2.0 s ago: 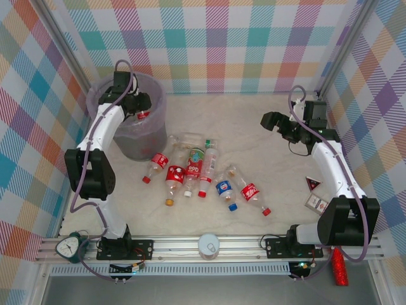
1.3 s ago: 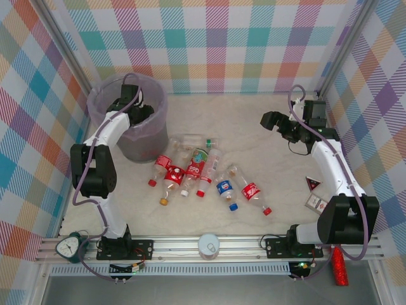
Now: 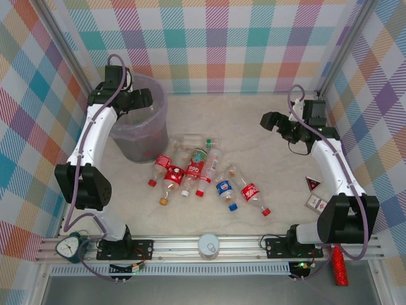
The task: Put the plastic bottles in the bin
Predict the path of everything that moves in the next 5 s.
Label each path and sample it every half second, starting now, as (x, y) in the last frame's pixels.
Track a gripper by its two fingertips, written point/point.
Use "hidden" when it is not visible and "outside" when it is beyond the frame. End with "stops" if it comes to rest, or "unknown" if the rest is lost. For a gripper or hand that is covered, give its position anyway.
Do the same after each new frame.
Coca-Cola bottle with red cap: (247, 188) (247, 188) (247, 188) (248, 187) (249, 178) (251, 167) (252, 155) (251, 152) (253, 146) (241, 118) (205, 107)
robot's left gripper: (127, 103)/(147, 99) (120, 95)/(142, 90) (159, 102)/(182, 101) (199, 126)/(218, 125) (215, 128)/(233, 126) (231, 130)/(246, 124) (242, 143)/(256, 137) (247, 142)/(255, 138) (247, 138)/(256, 135) (237, 106)/(245, 104) (184, 69)/(191, 65)
robot's right gripper: (261, 122)/(278, 130) (257, 126)/(273, 132) (248, 183)/(266, 186) (244, 195)/(263, 198) (253, 191)/(266, 194) (256, 168)/(266, 173) (249, 162)/(257, 167) (248, 162)/(256, 167) (260, 154)/(274, 162) (278, 118)/(291, 128) (274, 122)/(286, 133)

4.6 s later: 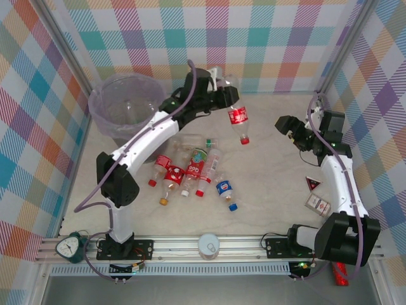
Coca-Cola bottle with red cap: (236, 109) (194, 107) (152, 105) (118, 105) (124, 116) (130, 120) (133, 121) (134, 122) (134, 123) hidden (134, 123)
small Pepsi bottle with blue cap: (225, 189) (225, 189) (225, 189) (225, 189) (225, 189) (225, 189) (227, 189) (228, 189) (228, 189) (228, 189) (237, 183)
robot's left gripper: (229, 96)/(237, 94) (152, 58)/(159, 53) (93, 58)/(102, 54) (108, 93)/(116, 91) (119, 108)/(127, 107) (127, 113)/(134, 112) (127, 114)/(137, 112) (123, 104)/(143, 101) (120, 96)/(144, 94) (167, 108)/(191, 110) (191, 122)/(209, 119)
robot's right gripper: (276, 123)/(288, 134) (273, 123)/(284, 134) (270, 122)/(281, 132) (267, 121)/(279, 132) (263, 121)/(275, 131) (262, 120)/(274, 130) (262, 119)/(275, 128) (262, 120)/(275, 128) (249, 139)/(265, 145) (226, 190)/(244, 192) (227, 196)/(239, 197)

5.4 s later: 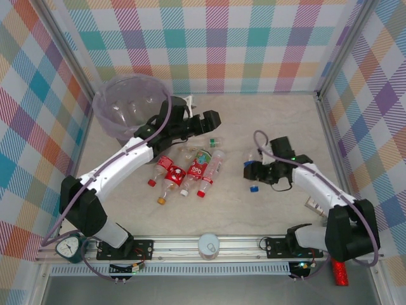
small Pepsi bottle with blue cap: (251, 170) (245, 150) (244, 150) (244, 150) (245, 150) (246, 147) (214, 99) (157, 71) (135, 91) (139, 112) hidden
robot's left gripper: (203, 126)/(220, 120) (228, 139)/(241, 130) (240, 147)/(251, 139) (243, 147)/(250, 142) (248, 147)/(255, 142) (248, 142)/(255, 138) (233, 103)/(240, 100) (147, 66)/(155, 59) (126, 84)/(136, 80) (136, 120)/(146, 117) (141, 122)/(150, 118)
robot's right gripper: (244, 176)/(254, 178) (238, 155)/(244, 157) (237, 155)/(242, 157) (237, 154)/(242, 157) (238, 156)/(243, 158) (243, 155)/(256, 157) (255, 148)/(271, 154) (254, 154)/(269, 160) (252, 154)/(267, 161) (251, 157)/(265, 164) (244, 160)/(257, 167)

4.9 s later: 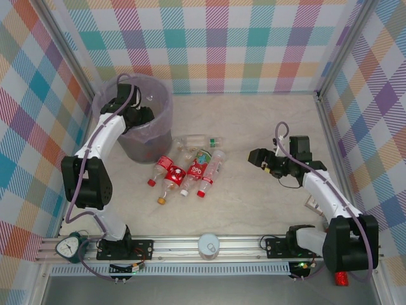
pale pink-label bottle with red cap: (211, 172) (211, 172) (211, 172) (211, 172) (211, 172) (211, 172) (217, 173) (222, 174) (228, 147) (176, 94) (145, 90)
robot's left gripper: (140, 122)/(149, 118) (139, 122)/(154, 116) (127, 104)/(150, 99) (135, 96)/(162, 98) (194, 158)/(214, 162) (209, 165)/(226, 168) (212, 169)/(228, 173) (219, 170)/(230, 173) (230, 140)/(241, 143) (173, 78)/(184, 77) (111, 70)/(121, 67)
robot's right gripper: (247, 159)/(260, 167) (226, 171)/(239, 175) (222, 162)/(234, 166) (236, 114)/(250, 120) (249, 117)/(262, 125) (265, 115)/(278, 124) (272, 115)/(284, 126) (273, 116)/(285, 127) (277, 116)/(288, 128) stops

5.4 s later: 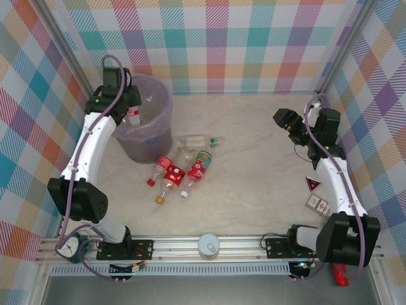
pale pink-label bottle with red cap: (131, 104) (138, 117) (139, 119) (139, 119) hidden (139, 119) stops
red-green label bottle with white cap: (196, 172) (197, 173) (202, 175) (201, 174) (200, 173) (200, 174) (201, 174) (205, 176) (209, 177) (211, 160) (189, 117)
robot's left gripper: (124, 95)/(132, 94) (133, 115)/(140, 114) (126, 113)/(147, 109) (116, 97)/(141, 94) (158, 96)/(186, 104) (196, 157)/(217, 165) (200, 163)/(221, 170) (202, 167)/(221, 172) (208, 167)/(221, 171) (211, 160)/(223, 163) (200, 99)/(213, 100)
robot's right gripper: (275, 114)/(285, 125) (275, 114)/(285, 125) (275, 114)/(284, 126) (272, 116)/(282, 128) (267, 116)/(277, 128) (264, 117)/(275, 129) (264, 117)/(275, 129) (264, 117)/(275, 129) (263, 117)/(275, 129) (268, 115)/(280, 127) (271, 114)/(282, 127)

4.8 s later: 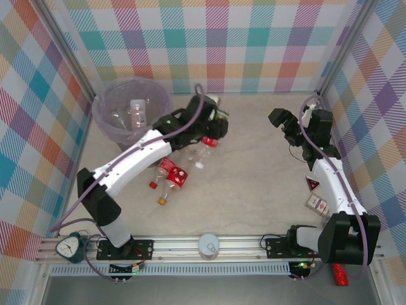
red-green label bottle with white cap: (212, 137) (155, 88) (141, 91) (137, 107) (139, 114) (134, 125) (131, 127) (130, 127) hidden (130, 127) (130, 127)
robot's left gripper: (210, 123)/(223, 126) (153, 71)/(167, 69) (110, 82)/(122, 77) (124, 100)/(134, 96) (129, 106)/(142, 102) (123, 102)/(146, 97) (118, 94)/(144, 88) (125, 81)/(154, 79) (186, 90)/(213, 99) (192, 135)/(214, 145) (176, 153)/(197, 161)
robot's right gripper: (270, 114)/(281, 127) (271, 114)/(283, 126) (270, 114)/(281, 127) (268, 115)/(280, 127) (267, 114)/(279, 126) (267, 114)/(278, 125) (266, 114)/(278, 125) (266, 114)/(278, 125) (270, 111)/(282, 123) (277, 113)/(290, 125) (277, 113)/(289, 125)

